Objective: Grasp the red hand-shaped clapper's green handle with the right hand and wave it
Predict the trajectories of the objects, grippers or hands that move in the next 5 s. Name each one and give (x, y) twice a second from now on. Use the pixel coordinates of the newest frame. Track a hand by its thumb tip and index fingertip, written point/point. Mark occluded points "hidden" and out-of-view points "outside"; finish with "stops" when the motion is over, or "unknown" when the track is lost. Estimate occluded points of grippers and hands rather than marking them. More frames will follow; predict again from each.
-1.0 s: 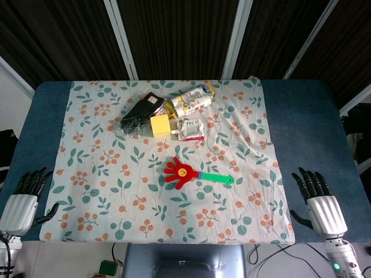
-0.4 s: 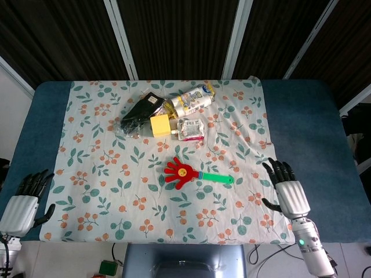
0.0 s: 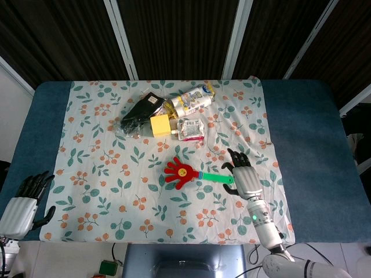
red hand-shaped clapper with green handle: (194, 174) (194, 174) (194, 174) (194, 174) (193, 174) (192, 172) (190, 170) (184, 167) (183, 165) (188, 171) (166, 187)
right robot hand: (224, 185)/(222, 168) (210, 181)/(209, 169) (208, 182)/(207, 170) (208, 182)/(207, 171) (207, 180)/(207, 172) (207, 177)/(207, 170) (204, 176)/(205, 169) (200, 176)/(200, 168) (202, 176)/(203, 167) (208, 183)/(209, 172) (190, 193)/(188, 184)

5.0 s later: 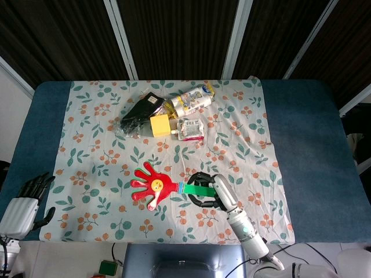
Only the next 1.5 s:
red hand-shaped clapper with green handle: (166, 187) (201, 165) (186, 171) (185, 178)
right robot hand: (190, 193)/(188, 184) (218, 181)/(220, 170) (205, 181)/(205, 171) (204, 183)/(202, 171)

